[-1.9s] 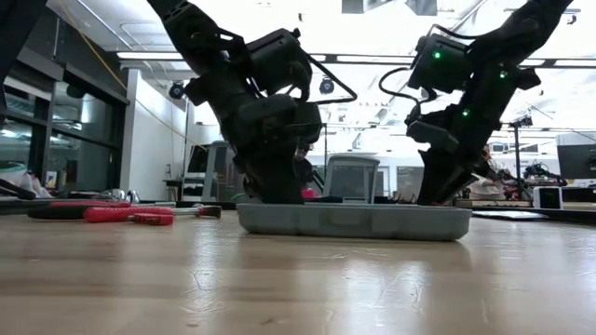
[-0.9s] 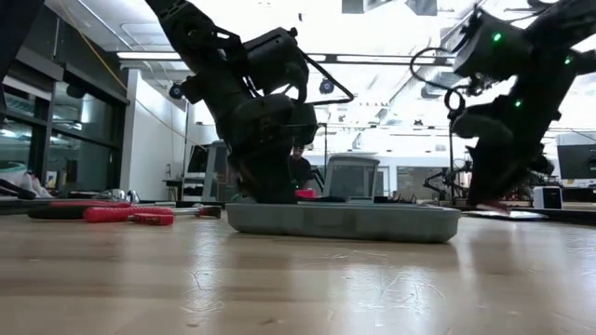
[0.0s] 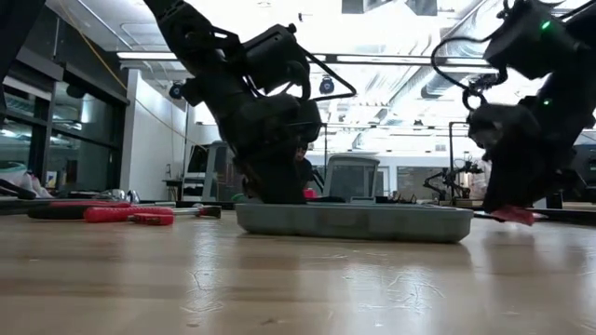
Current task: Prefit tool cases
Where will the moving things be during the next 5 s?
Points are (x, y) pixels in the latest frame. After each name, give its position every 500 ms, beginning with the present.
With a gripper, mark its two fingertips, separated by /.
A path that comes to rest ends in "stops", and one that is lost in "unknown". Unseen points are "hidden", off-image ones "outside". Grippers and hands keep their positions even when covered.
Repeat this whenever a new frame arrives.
grey plastic tool case: (353, 221) (354, 219) (353, 218) (353, 218) (353, 218) (358, 218) (372, 218) stops
red bit holder strip: (512, 215) (535, 230) (544, 232) (542, 232) (539, 232) (534, 232) (530, 232) (527, 232) (526, 232) (523, 235) (521, 237)
robot's left gripper: (296, 232)/(300, 227) (302, 228)/(307, 223) (302, 226)/(307, 222) (302, 226)/(307, 222) (302, 226)/(307, 222) (309, 222)/(315, 217) (325, 212)/(331, 205) stops
robot's right gripper: (487, 212)/(495, 219) (514, 236)/(520, 243) (518, 238)/(520, 239) (503, 229)/(506, 229) (515, 245)/(516, 245) (508, 241)/(510, 241) (502, 238)/(506, 240) (498, 236)/(504, 240) (502, 238)/(507, 241) (498, 233)/(520, 247) (466, 203)/(500, 238)

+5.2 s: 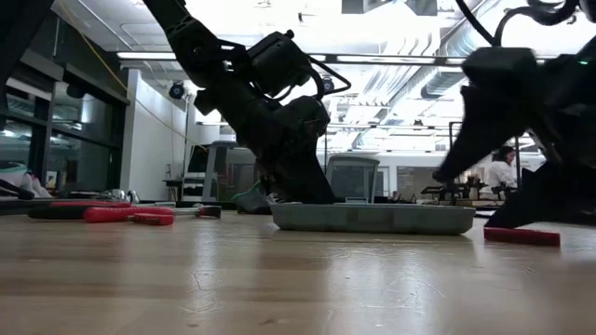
grey plastic tool case: (372, 218) (341, 208) (330, 217) stops
robot's left gripper: (328, 208)/(333, 201) (328, 207)/(333, 201) (328, 207)/(333, 201) (328, 207)/(333, 201) (328, 208)/(333, 201) (328, 208)/(333, 201) (328, 208)/(334, 201) (329, 210)/(336, 201) (338, 182)/(340, 179) (327, 142)/(327, 142) (318, 149)/(318, 149)
robot's right gripper: (440, 182)/(486, 229) (398, 147)/(443, 202) (414, 161)/(465, 213) (411, 153)/(459, 206) (391, 132)/(431, 186) (378, 135)/(418, 188) (357, 113)/(391, 176) (356, 111)/(390, 174) (356, 104)/(385, 166) (373, 76)/(386, 104) (379, 131)/(379, 132)

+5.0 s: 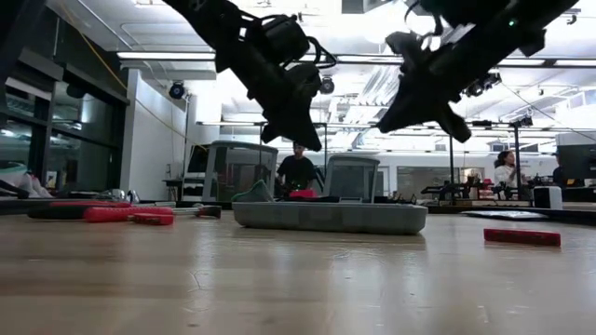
grey plastic tool case: (330, 217) (330, 217) (330, 217) (335, 217) (362, 218) (387, 217) (388, 217) (389, 217) (389, 218) (387, 218) (380, 216)
robot's left gripper: (318, 149)/(318, 149) (325, 192)/(325, 192) (316, 188)/(316, 188) (312, 209)/(312, 209) (322, 217)/(322, 217) (324, 217)/(324, 217) (324, 217)/(324, 217) (322, 218)/(322, 218) (323, 218)/(323, 218) (320, 220)/(320, 220) (319, 213)/(319, 213)
robot's right gripper: (379, 131)/(379, 132) (376, 176)/(376, 176) (357, 160)/(365, 170) (353, 179)/(367, 194) (355, 198)/(371, 211) (351, 192)/(366, 202) (349, 213)/(364, 221) (338, 207)/(351, 219) (332, 200)/(345, 214) (339, 208)/(340, 209) (326, 172)/(326, 172)

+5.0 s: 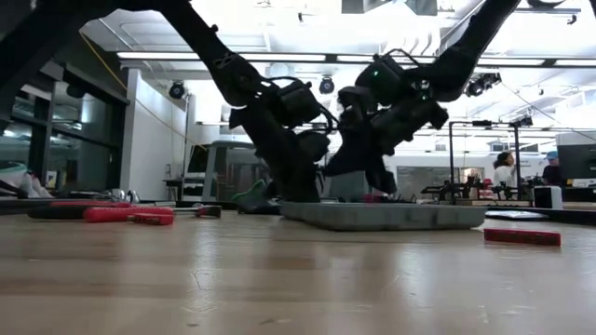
grey plastic tool case: (380, 216) (377, 216) (374, 216) (374, 216) (374, 216) (374, 216) (374, 216) (369, 216) (365, 217) stops
robot's left gripper: (319, 213)/(319, 213) (320, 178)/(320, 178) (323, 176)/(323, 176) (323, 128)/(323, 128) (301, 155)/(301, 155) (301, 156)/(301, 156) (297, 160)/(297, 160) (296, 161)/(296, 161) (295, 161)/(295, 161) (285, 176)/(285, 176) (275, 200)/(275, 200)
robot's right gripper: (326, 172)/(326, 172) (362, 163)/(362, 163) (363, 167)/(368, 173) (367, 162)/(376, 178) (358, 167)/(370, 178) (344, 177)/(354, 182) (351, 203)/(362, 206) (351, 212)/(357, 214) (350, 197)/(350, 197) (336, 191)/(347, 199) (331, 209)/(346, 218)

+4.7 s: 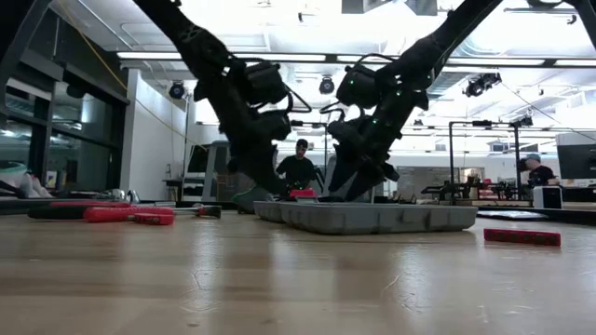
grey plastic tool case: (363, 217) (359, 217) (356, 218) (352, 219) (352, 219) (352, 219) (345, 219) (336, 221) stops
small red tool holder: hidden hidden hidden (319, 165) (313, 166) (306, 173) (303, 195) (307, 201) hidden hidden hidden
robot's left gripper: (275, 193)/(275, 193) (281, 198)/(281, 198) (284, 196)/(284, 196) (292, 189)/(292, 189) (284, 183)/(284, 183) (304, 164)/(304, 164) (293, 180)/(293, 180) (284, 184)/(284, 184) (271, 178)/(271, 178) (275, 192)/(275, 192) (274, 203)/(274, 203)
robot's right gripper: (332, 192)/(346, 201) (331, 215)/(345, 222) (329, 205)/(329, 205) (313, 161)/(313, 161) (304, 150)/(304, 150) (300, 176)/(300, 176) (310, 187)/(310, 187) (323, 188)/(323, 188) (317, 188)/(317, 188) (312, 185)/(312, 185) (305, 195)/(305, 195)

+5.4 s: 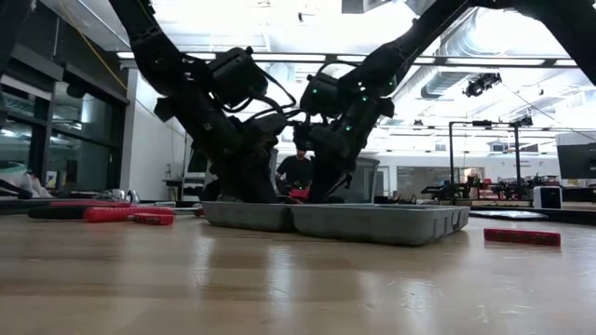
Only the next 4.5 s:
red bit holder strip: (521, 237) (521, 237) (521, 237) (521, 237) (521, 237) (521, 237) (521, 237) (521, 237) (521, 237) (535, 238)
robot's left gripper: (279, 212)/(279, 212) (279, 212)/(279, 212) (282, 203)/(282, 203) (271, 204)/(271, 204) (248, 197)/(248, 197) (250, 215)/(250, 215) (256, 212)/(256, 212) stops
robot's right gripper: (308, 208)/(308, 208) (306, 203)/(306, 203) (305, 184)/(305, 184) (318, 202)/(318, 202) (322, 219)/(322, 219) (299, 198)/(299, 198) (300, 193)/(300, 193) (283, 192)/(288, 201) (286, 200)/(291, 209) (287, 211)/(289, 216)

